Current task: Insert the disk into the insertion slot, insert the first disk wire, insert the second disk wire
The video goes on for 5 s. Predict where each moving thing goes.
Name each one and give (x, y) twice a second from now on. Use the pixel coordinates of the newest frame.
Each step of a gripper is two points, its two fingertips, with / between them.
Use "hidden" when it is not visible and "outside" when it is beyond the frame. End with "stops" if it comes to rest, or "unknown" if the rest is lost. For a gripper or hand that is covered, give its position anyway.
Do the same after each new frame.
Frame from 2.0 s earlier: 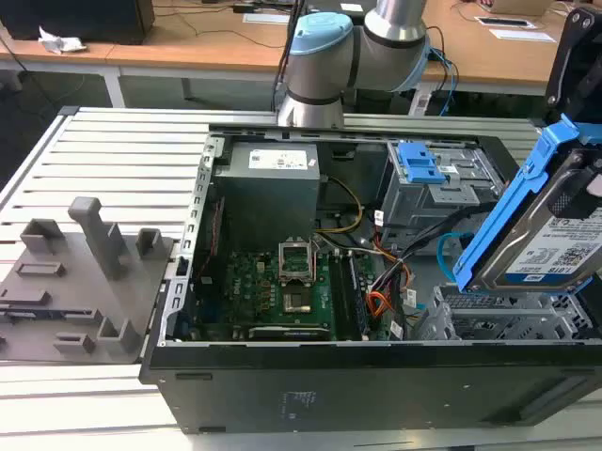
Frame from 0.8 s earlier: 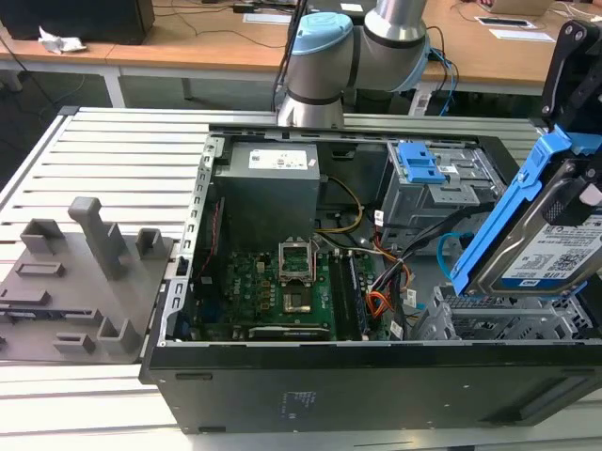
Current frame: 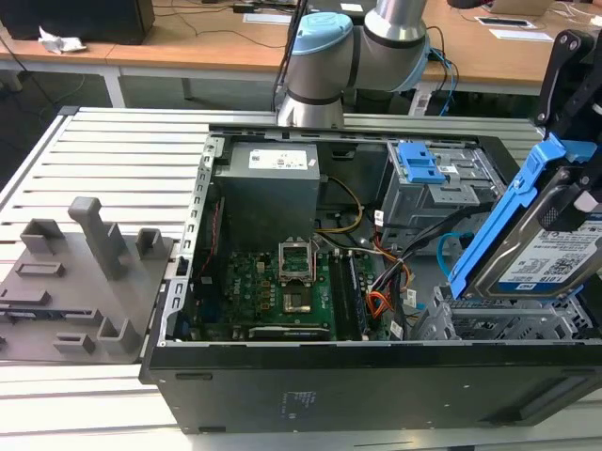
hard disk in blue caddy: (549, 228) (547, 231) (545, 233) (544, 236) (541, 239) (539, 242) (537, 244) (535, 247) (533, 249) (530, 252) (529, 252)
gripper: (531, 197)/(549, 224) (529, 200)/(547, 227) (527, 203)/(544, 229) (525, 206)/(542, 232) (523, 209)/(539, 235) (521, 212)/(537, 238) (519, 215)/(535, 241) (517, 217)/(533, 243) (514, 220)/(530, 246) (512, 224)/(527, 250) (510, 227)/(525, 253)

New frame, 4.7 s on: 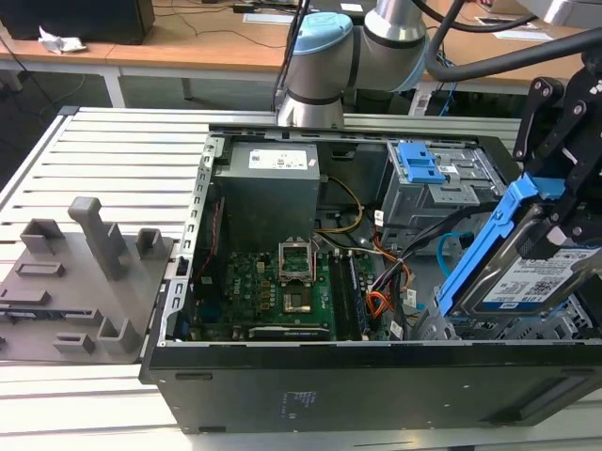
hard disk in blue caddy: (530, 253) (528, 252) (533, 248) (542, 242) (539, 245) (533, 252) (528, 261) (523, 265) (519, 269) (519, 269) (504, 291)
gripper: (510, 226)/(525, 253) (510, 225)/(525, 251) (519, 218)/(534, 244) (520, 214)/(535, 238) (516, 220)/(530, 244) (511, 227)/(524, 251) (506, 234)/(519, 258) (502, 239)/(515, 263) (498, 244)/(511, 268) stops

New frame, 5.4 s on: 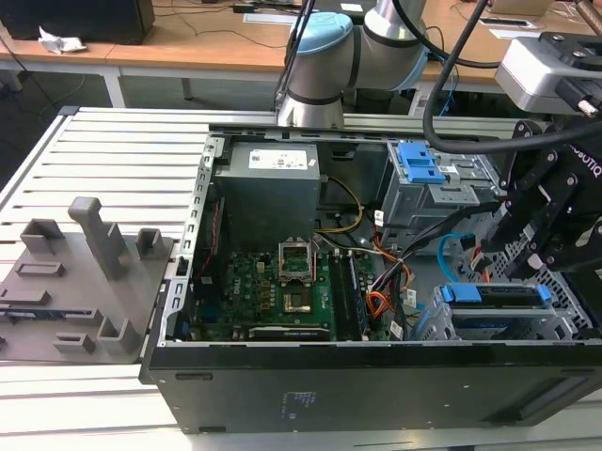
gripper: (496, 242)/(512, 272) (496, 242)/(512, 272) (501, 252)/(506, 263) (503, 257)/(504, 257) (502, 258)/(502, 259) (495, 268)/(495, 269) (488, 278)/(488, 278) (487, 278)/(488, 279) (487, 278)/(488, 279) (497, 278)/(498, 278) (516, 278)/(517, 278)

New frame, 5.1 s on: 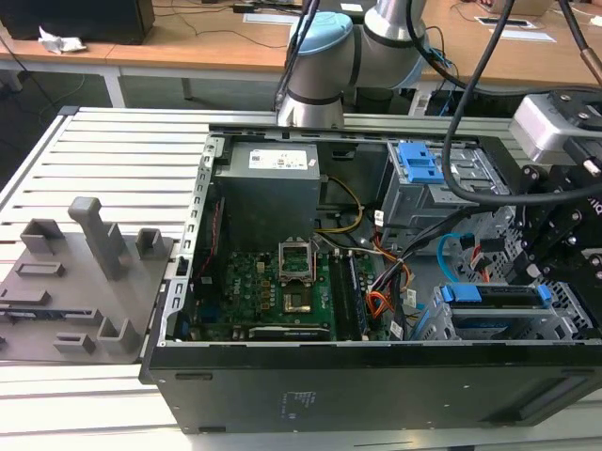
gripper: (519, 278)/(519, 278) (528, 269)/(529, 269) (536, 260)/(536, 261) (538, 258)/(538, 258) (538, 257)/(539, 258) (532, 246)/(546, 269) (530, 243)/(544, 266) (525, 234)/(538, 256) (522, 230)/(535, 251) (518, 222)/(530, 243) (512, 212)/(523, 232)

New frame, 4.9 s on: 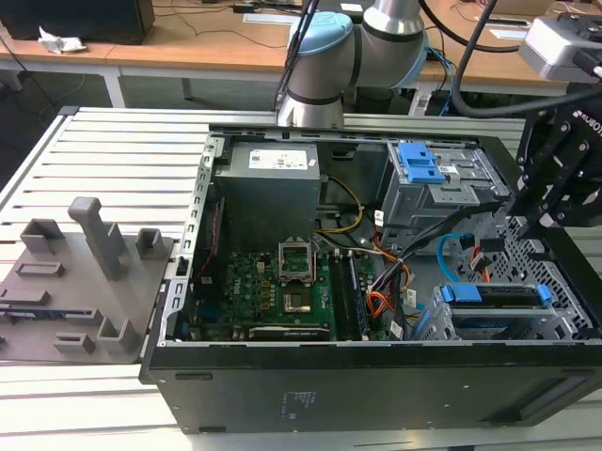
red and orange power cable with black connector: (483, 258) (483, 258) (483, 258) (483, 258) (483, 258) (482, 258) (481, 258) (482, 260) (485, 266) (488, 271) (493, 278)
gripper: (513, 214)/(525, 234) (506, 217)/(517, 236) (492, 222)/(502, 241) (485, 229)/(494, 247) (483, 234)/(492, 252) (485, 239)/(489, 248) (486, 241)/(488, 246) (490, 248)/(492, 253) (496, 260)/(498, 265) (502, 272)/(505, 277) (508, 283)/(511, 289)

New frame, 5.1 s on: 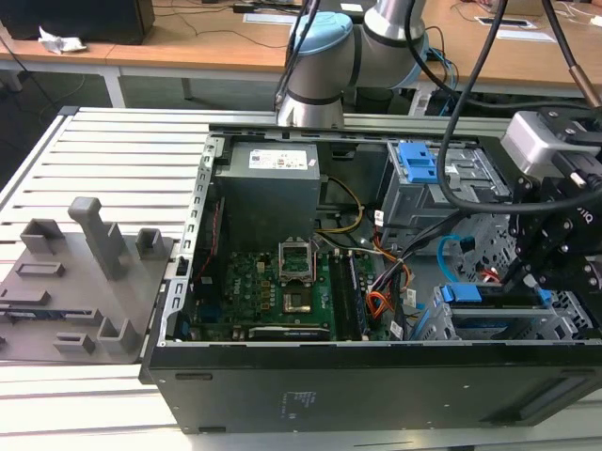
gripper: (508, 284)/(511, 290) (513, 282)/(516, 288) (511, 278)/(514, 283) (511, 279)/(514, 285) (512, 280)/(515, 286) (512, 282)/(515, 288) (511, 283)/(514, 288) (509, 277)/(518, 294) (511, 275)/(520, 291) (526, 258)/(535, 272) (524, 265)/(524, 265)

